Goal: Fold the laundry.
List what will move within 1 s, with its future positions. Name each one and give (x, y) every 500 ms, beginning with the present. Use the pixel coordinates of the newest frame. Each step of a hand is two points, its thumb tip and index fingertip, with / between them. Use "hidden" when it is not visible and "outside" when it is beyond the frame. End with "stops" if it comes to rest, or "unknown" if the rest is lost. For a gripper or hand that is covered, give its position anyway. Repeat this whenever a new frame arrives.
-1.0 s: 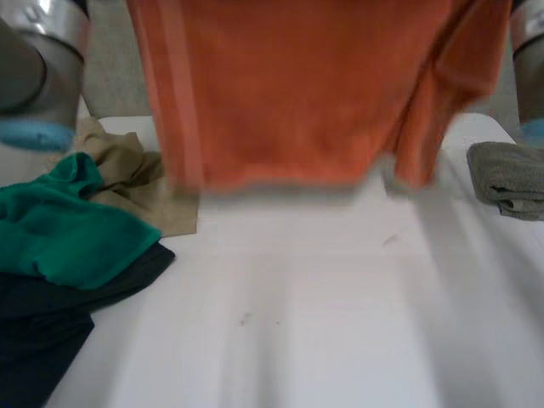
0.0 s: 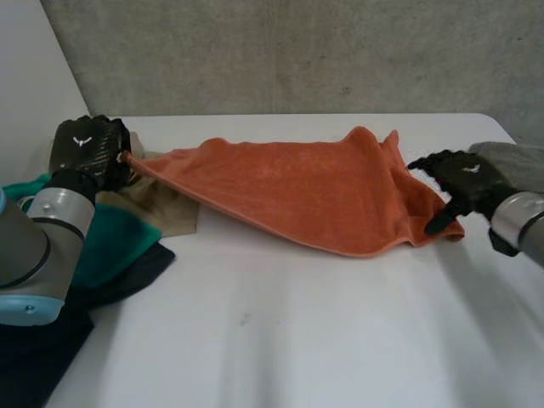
right black robot hand: (428, 230)/(409, 167) (446, 236)/(431, 195) (452, 230)/(444, 211)

